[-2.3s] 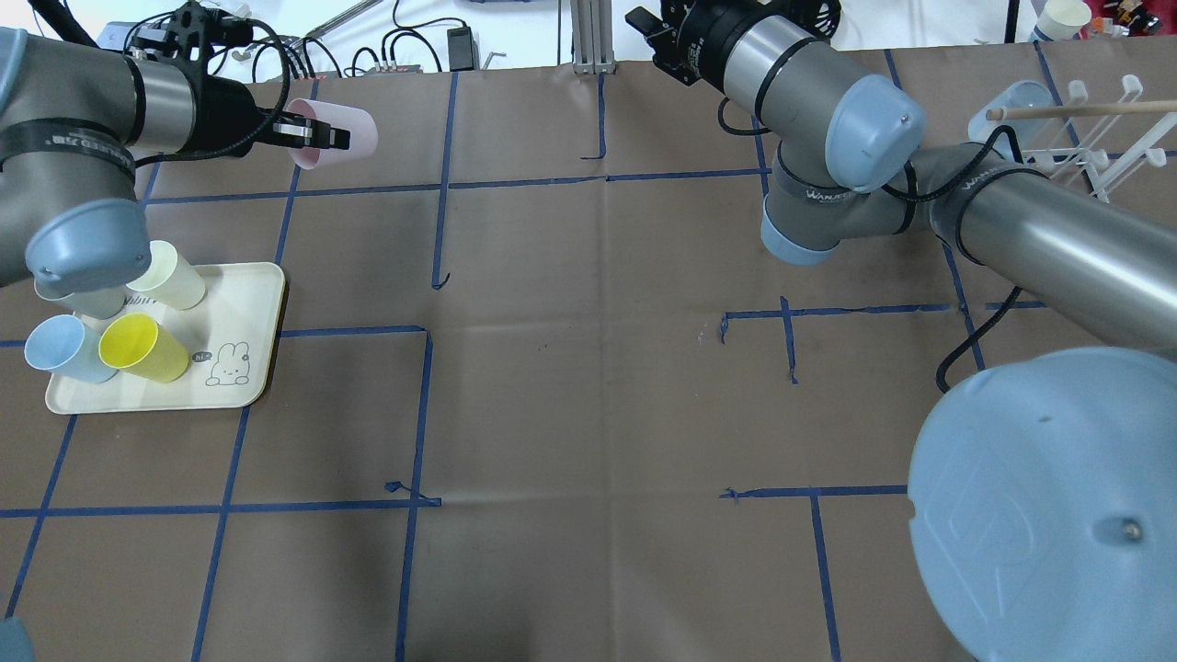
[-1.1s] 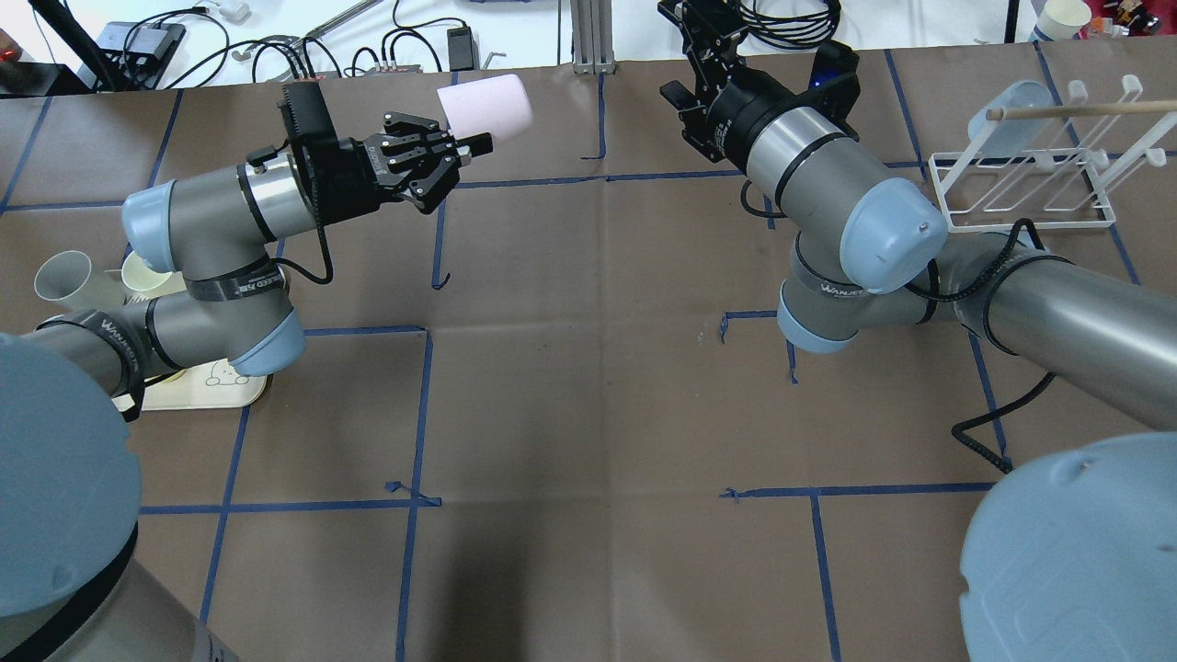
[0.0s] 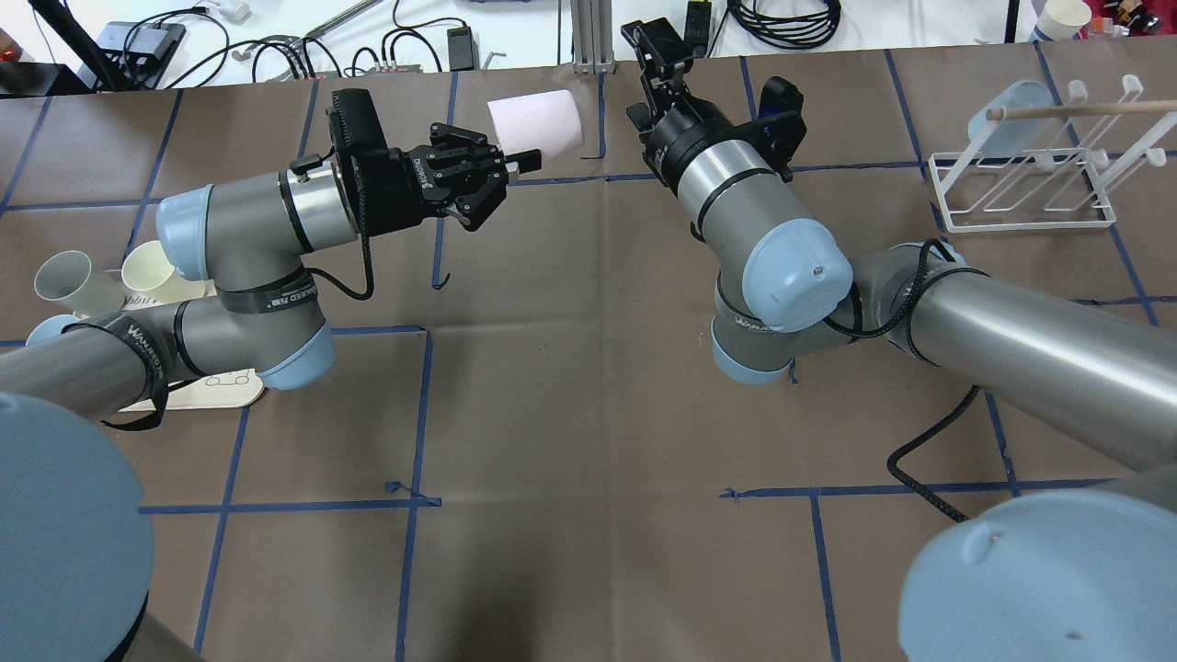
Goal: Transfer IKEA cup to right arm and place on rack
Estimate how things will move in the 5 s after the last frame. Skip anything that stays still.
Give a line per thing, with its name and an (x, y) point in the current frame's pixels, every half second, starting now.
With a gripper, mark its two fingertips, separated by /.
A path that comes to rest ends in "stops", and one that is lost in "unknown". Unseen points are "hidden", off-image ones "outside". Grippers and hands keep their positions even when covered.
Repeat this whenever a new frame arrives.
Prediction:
robot's left gripper: (540, 155)/(541, 156) (548, 156)/(549, 157) (550, 157)/(550, 158) (551, 164)/(552, 165) (552, 166)/(553, 168) (552, 166)/(553, 168) (552, 165)/(553, 167) (552, 165)/(553, 167) (550, 160)/(553, 165) (523, 133)/(550, 170) (477, 117)/(518, 154)
robot's right gripper: (632, 29)/(635, 104) (603, 63)/(608, 134) (595, 70)/(599, 139) (579, 75)/(585, 144) (567, 75)/(575, 145) (557, 80)/(566, 149) (553, 87)/(562, 155) (552, 92)/(558, 148) (550, 89)/(554, 134) stops

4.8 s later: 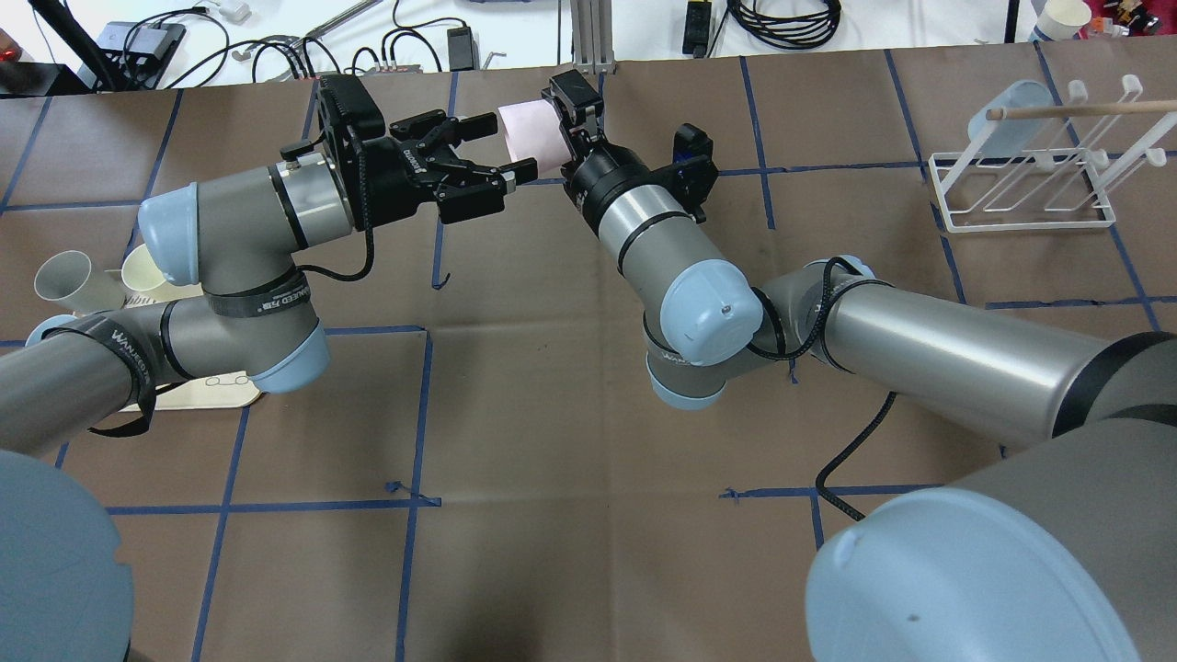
pink cup: (544, 132) (585, 116) (626, 99) (679, 89) (733, 78) (830, 62) (943, 43) (1108, 45) (1159, 39) (1165, 33) (1151, 40)
robot's left gripper: (490, 120)/(529, 160) (439, 114)/(484, 143) (367, 111)/(413, 128) (286, 127)/(339, 128) (244, 148)/(304, 136) (252, 146)/(321, 129) (271, 163)/(352, 148) (272, 223)/(363, 209) (266, 237)/(359, 223) (261, 232)/(354, 219) (256, 231)/(350, 219)
robot's right gripper: (546, 85)/(551, 131) (587, 62)/(597, 105) (625, 48)/(642, 86) (645, 41)/(667, 73) (699, 41)/(732, 54) (821, 28)/(860, 21) (983, 3)/outside (1090, 9)/outside (1151, 2)/outside outside (1132, 9)/outside

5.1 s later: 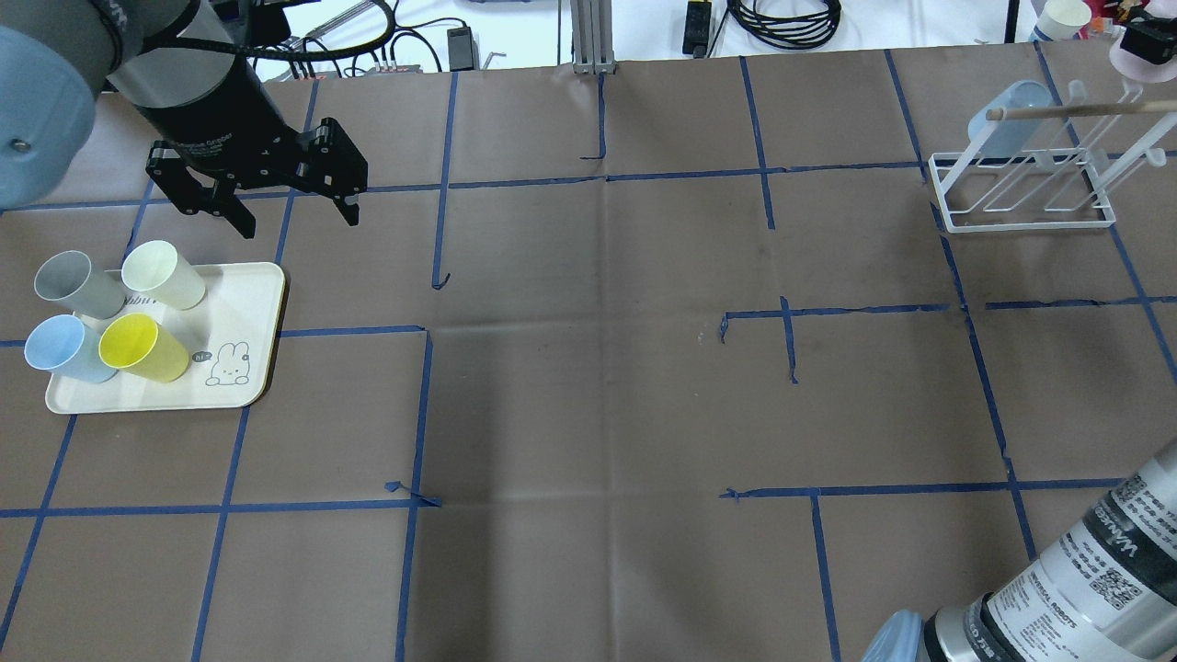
pink cup: (1148, 42) (1139, 50) (1133, 61) (1110, 100) (1104, 108) stops
robot's left gripper: (258, 232)/(352, 219) (262, 238)/(355, 232) (261, 239)/(354, 234) (260, 239)/(353, 234) (262, 243)/(355, 238) stops
robot's right gripper: (1128, 13)/(1172, 2) (1116, 26)/(1159, 16) (1108, 40)/(1150, 31) (1109, 42)/(1164, 30) (1109, 42)/(1174, 28) (1134, 7)/outside outside (1124, 13)/outside (1045, 28)/(1123, 33) (862, 114)/(949, 115) (772, 192)/(870, 194)

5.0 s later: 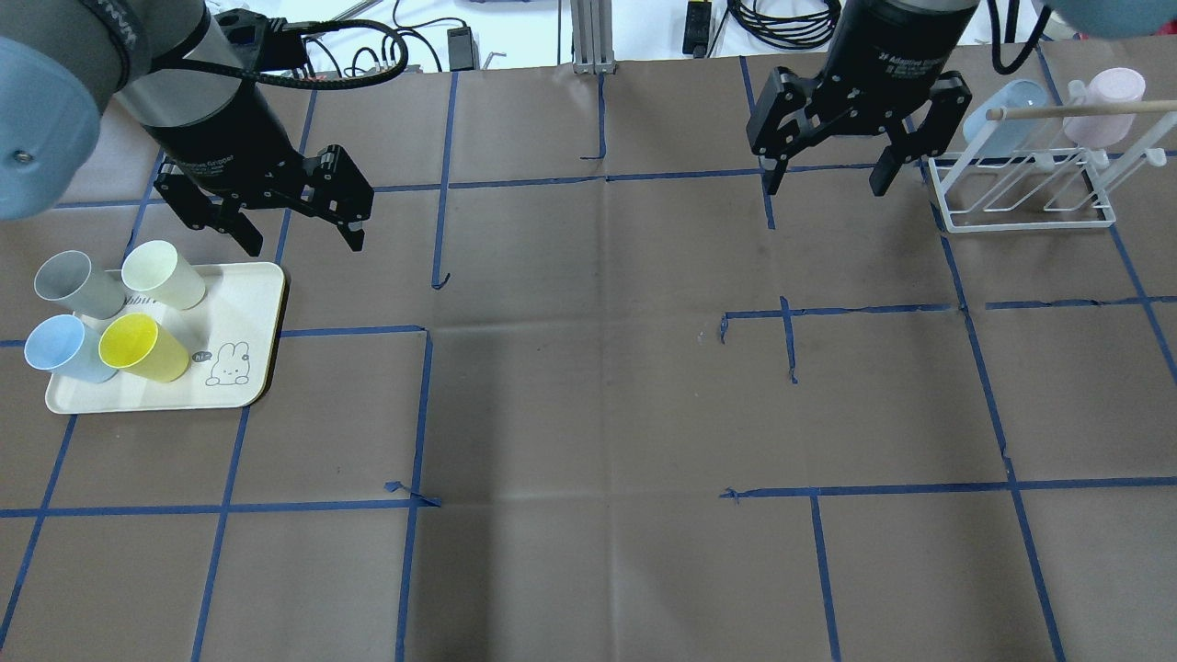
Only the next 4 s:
robot's right gripper: (774, 187)/(872, 189) (774, 245)/(879, 243) (809, 275)/(918, 270) (814, 296)/(922, 293) (818, 295)/(925, 293) (817, 294)/(925, 291) stops

